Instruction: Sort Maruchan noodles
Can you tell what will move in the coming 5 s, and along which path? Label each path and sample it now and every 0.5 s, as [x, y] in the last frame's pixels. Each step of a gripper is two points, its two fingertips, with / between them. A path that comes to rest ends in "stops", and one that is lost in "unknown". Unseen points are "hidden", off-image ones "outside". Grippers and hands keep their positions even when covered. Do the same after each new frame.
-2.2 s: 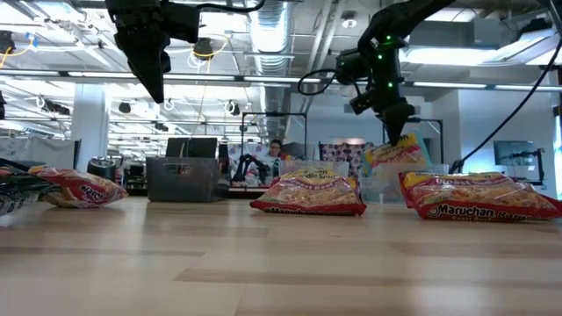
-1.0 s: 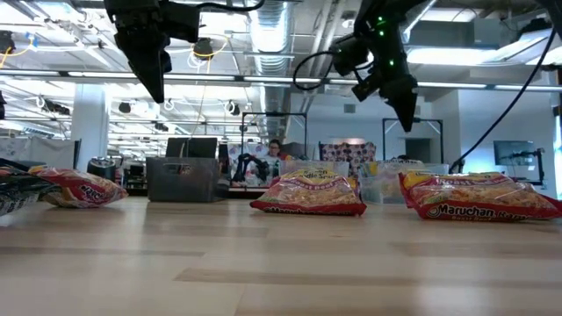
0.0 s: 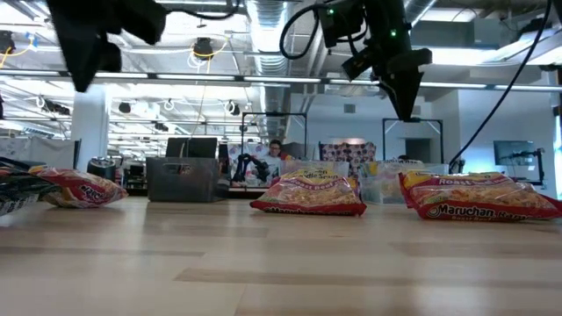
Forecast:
black Fire Noodle packet: [5, 190] [5, 190] [5, 190] [5, 191] [5, 192] [8, 193] [21, 190] [36, 185] [64, 173] [90, 187] [90, 187]
robot's left gripper: [80, 89]/[74, 73] [4, 68]/outside outside outside outside outside outside [17, 157]/[17, 157] [71, 131]/[71, 131] [125, 107]/[125, 107] [110, 115]/[106, 112]
robot's right gripper: [411, 120]/[406, 119] [410, 119]/[406, 118] [408, 119]/[404, 118] [403, 120]/[400, 119] [401, 121]/[398, 120] [395, 122]/[393, 121] [393, 122]/[390, 121] [388, 123]/[386, 122] stops

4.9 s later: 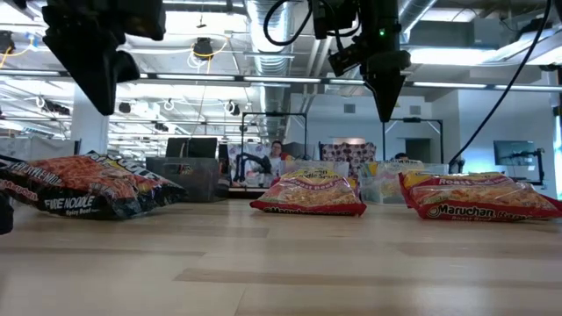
black Fire Noodle packet: [90, 187] [90, 187] [90, 187] [90, 187] [86, 189] [90, 186] [113, 172] [158, 140] [184, 119] [191, 124] [196, 145]
robot's left gripper: [109, 114]/[108, 113] [149, 115]/[142, 103] [133, 141]/[128, 133] [126, 164]/[121, 157] [112, 186]/[107, 183] [112, 186]/[112, 185] [142, 163]/[142, 163] [177, 129]/[177, 129] [191, 105]/[191, 105] [198, 107]/[198, 107] [204, 137]/[204, 137]
robot's right gripper: [388, 123]/[386, 122] [384, 123]/[383, 122] [383, 123]/[381, 122] [383, 123]/[381, 122] [381, 123]/[380, 122] [380, 123]/[379, 123] [380, 123]/[379, 123] [380, 124]/[379, 123] [377, 124]/[376, 123] stops

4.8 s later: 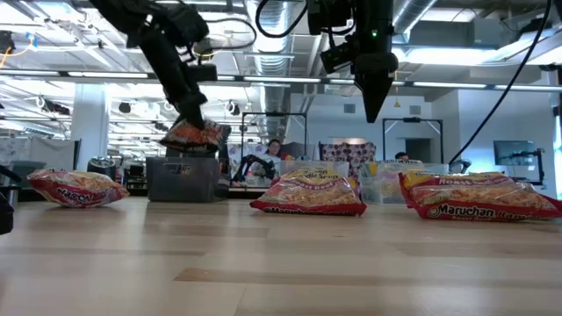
black Fire Noodle packet: [195, 137] [198, 157] [199, 164] [200, 168] [195, 176] stops
robot's left gripper: [201, 125]/[201, 125] [202, 150]/[202, 150] [210, 151]/[210, 151] [202, 149]/[206, 152] [202, 142]/[205, 144] [192, 124]/[195, 122] [184, 110]/[184, 106] [173, 88]/[171, 81] stops
robot's right gripper: [372, 124]/[372, 123] [373, 124]/[372, 123] [373, 124]/[372, 123] [373, 124]/[372, 123] [373, 124]/[372, 123] [386, 120]/[383, 121] [429, 104]/[420, 108] [517, 122]/[495, 122] outside [560, 49]/[540, 68] [476, 42]/[469, 57]

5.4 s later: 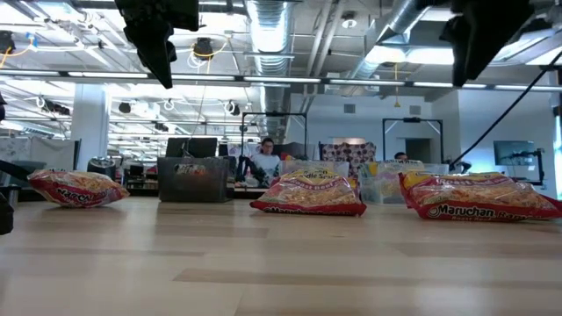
red Maruchan roast beef ramen packet: [480, 197] [480, 197] [481, 197] [480, 198] [477, 193] [463, 169] [416, 130] [342, 95] [323, 100] [317, 122] [314, 148]
robot's right gripper: [471, 79]/[458, 86] [482, 127]/[464, 127] [498, 179]/[480, 174] [490, 203]/[479, 196] [481, 199]/[480, 198] [468, 161]/[468, 161] [414, 112]/[414, 112] [348, 90]/[348, 90] [321, 88]/[321, 88] [315, 132]/[315, 132] [314, 144]/[314, 144]

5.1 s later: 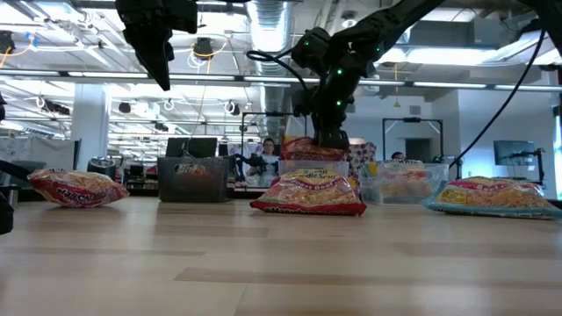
red Maruchan roast beef ramen packet: [313, 153] [314, 157] [317, 164] [318, 170] [320, 175] [319, 176] [315, 177] stops
robot's left gripper: [167, 89]/[165, 84] [167, 89]/[165, 84] [167, 89]/[165, 84] [167, 89]/[165, 84] [166, 89]/[164, 84] [166, 89]/[165, 85] [166, 89]/[165, 85] [165, 90]/[163, 85] [162, 90]/[160, 86] [155, 92]/[153, 87] [136, 85]/[133, 79]
robot's right gripper: [315, 144]/[315, 144] [316, 146]/[315, 142] [323, 152]/[322, 147] [312, 144]/[313, 141] [316, 160]/[316, 160] [318, 184]/[319, 184] [310, 195]/[312, 195] [303, 179]/[306, 179] [321, 163]/[323, 164] [339, 131]/[339, 131] [349, 75]/[350, 76]

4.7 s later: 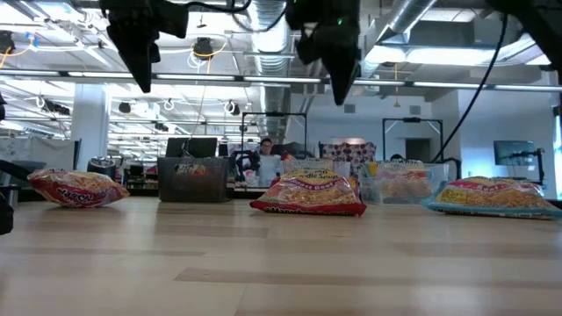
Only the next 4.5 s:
robot's left gripper: [148, 91]/[146, 86] [127, 81]/[121, 74] [111, 72]/[103, 63] [110, 71]/[102, 62] [110, 71]/[102, 62] [110, 71]/[102, 62] [110, 71]/[102, 62] [110, 71]/[102, 62] [111, 71]/[103, 62] [108, 71]/[96, 58]
robot's right gripper: [339, 106]/[340, 107] [354, 53]/[354, 55] outside/[382, 2] outside outside outside outside outside outside outside

